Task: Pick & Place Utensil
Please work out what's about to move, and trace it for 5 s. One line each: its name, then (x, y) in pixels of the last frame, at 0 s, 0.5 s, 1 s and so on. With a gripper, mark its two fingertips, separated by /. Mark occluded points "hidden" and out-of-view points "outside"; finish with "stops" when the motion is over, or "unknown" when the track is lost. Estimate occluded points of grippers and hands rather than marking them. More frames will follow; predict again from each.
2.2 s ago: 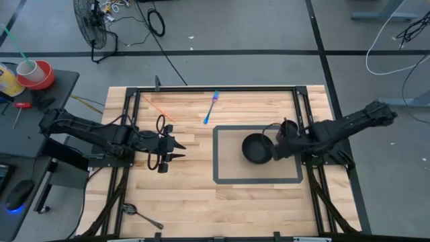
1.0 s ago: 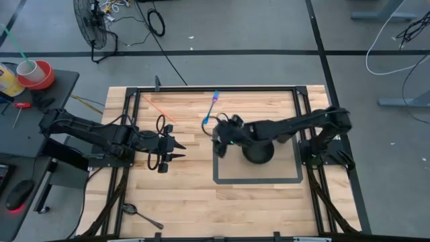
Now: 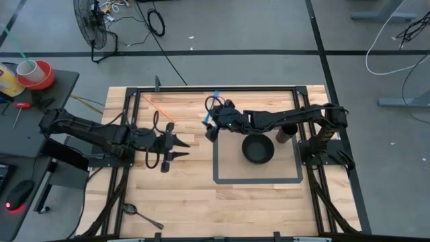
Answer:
robot's right gripper: (202, 122)/(209, 111) (199, 115)/(207, 107) (201, 115)/(209, 107) (198, 125)/(205, 117) (198, 128)/(205, 120) (200, 130)/(207, 122) (211, 135)/(219, 127) (206, 122)/(214, 114) (212, 125)/(217, 121) (214, 125)/(217, 123) (216, 125)/(218, 123)

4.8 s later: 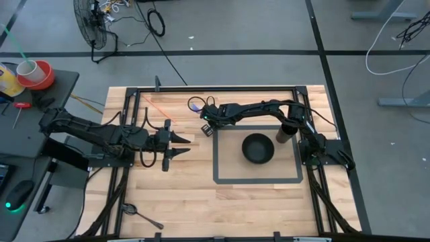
iridescent blue fork: (209, 115) (210, 114) (214, 114) (218, 116) (220, 116) (220, 117) (219, 117) (219, 118) (219, 118) (221, 117) (236, 129)
robot's right gripper: (215, 125)/(217, 123) (218, 124)/(220, 122) (224, 123)/(226, 121) (231, 124)/(234, 122) (222, 122)/(227, 118) (217, 118)/(221, 115) (218, 118)/(219, 117) (218, 118)/(219, 117) (219, 117)/(219, 117) (221, 116)/(221, 115) (235, 125)/(235, 125)

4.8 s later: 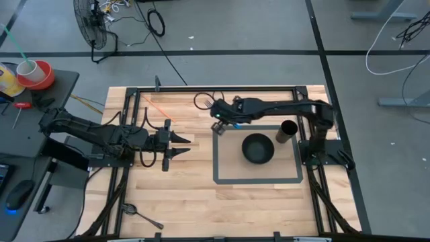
iridescent blue fork: (222, 115) (251, 146) (269, 155) (268, 155) stops
robot's left gripper: (191, 142)/(191, 149) (191, 142)/(191, 149) (191, 142)/(191, 149) (191, 142)/(191, 149) (191, 142)/(191, 149) (191, 142)/(191, 149) (191, 142)/(191, 149) (191, 142)/(191, 148) (185, 129)/(187, 135) (177, 114)/(181, 117) (172, 109)/(177, 110)
robot's right gripper: (221, 115)/(221, 115) (249, 145)/(249, 145) (272, 155)/(272, 155) (265, 153)/(265, 153) (267, 155)/(268, 155) (265, 155)/(265, 155) (262, 156)/(264, 153) (260, 146)/(263, 142) (233, 133)/(235, 129) (225, 137)/(227, 133) (225, 138)/(227, 134)

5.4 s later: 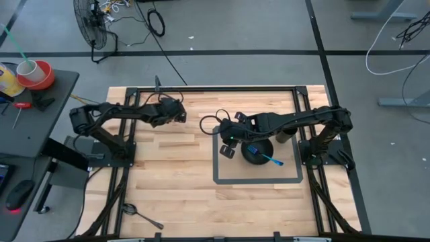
orange straw: (159, 109) hidden hidden hidden hidden hidden hidden hidden (212, 110) (213, 111) (216, 110)
robot's left gripper: (167, 113)/(176, 115) (165, 116)/(172, 116) (166, 119)/(172, 119) (170, 123)/(173, 123) (174, 129)/(178, 130) (177, 137)/(180, 138) (179, 138)/(179, 138) (184, 133)/(184, 133) (190, 129)/(190, 129) stops
robot's right gripper: (222, 138)/(224, 134) (221, 138)/(223, 133) (220, 138)/(222, 133) (220, 138)/(222, 133) (220, 138)/(222, 133) (221, 138)/(222, 133) (224, 143)/(225, 138) (217, 156)/(217, 151) (219, 139)/(219, 134) (221, 126)/(222, 120) (226, 111)/(232, 106)

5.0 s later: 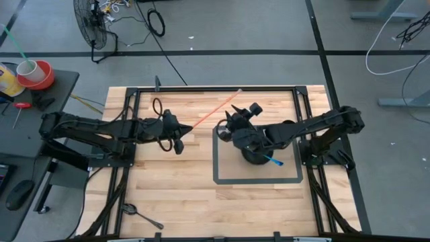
orange straw: (216, 110) (216, 109) (216, 108) (217, 109) (217, 110) (221, 107) (262, 109) (288, 112) (295, 118) (291, 121) (290, 123)
robot's left gripper: (193, 128)/(193, 128) (193, 128)/(193, 128) (193, 128)/(193, 128) (193, 129)/(194, 129) (193, 129)/(194, 129) (191, 134)/(192, 138) (188, 137)/(190, 147) (187, 135)/(190, 144) stops
robot's right gripper: (226, 111)/(232, 106) (219, 117)/(221, 114) (228, 106)/(229, 101) (230, 98)/(231, 92) (231, 94)/(232, 93) (234, 94)/(234, 94) (272, 93)/(272, 93) (300, 92)/(300, 92) (303, 101)/(304, 100) (288, 110)/(289, 110) (290, 115)/(291, 113)

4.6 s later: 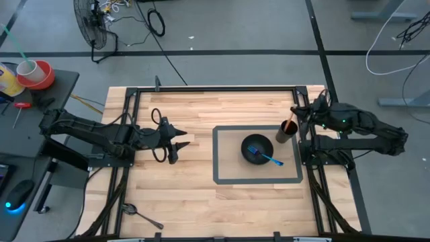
dark metal spoon: (142, 216) (142, 216) (142, 216) (142, 216) (142, 216) (142, 216) (142, 216) (143, 215) (146, 213) (152, 202) (163, 178)
robot's left gripper: (187, 134)/(190, 143) (187, 134)/(190, 142) (187, 134)/(190, 142) (188, 133)/(191, 142) (182, 163)/(182, 173) (166, 196)/(166, 206) (148, 210)/(147, 220) (139, 210)/(138, 221) (141, 211)/(140, 218) (149, 207)/(149, 208) (174, 193)/(174, 193)
robot's right gripper: (289, 109)/(290, 109) (289, 116)/(291, 114) (299, 101)/(303, 94) (269, 117)/(270, 108) (252, 138)/(250, 128) (254, 149)/(252, 138) stops

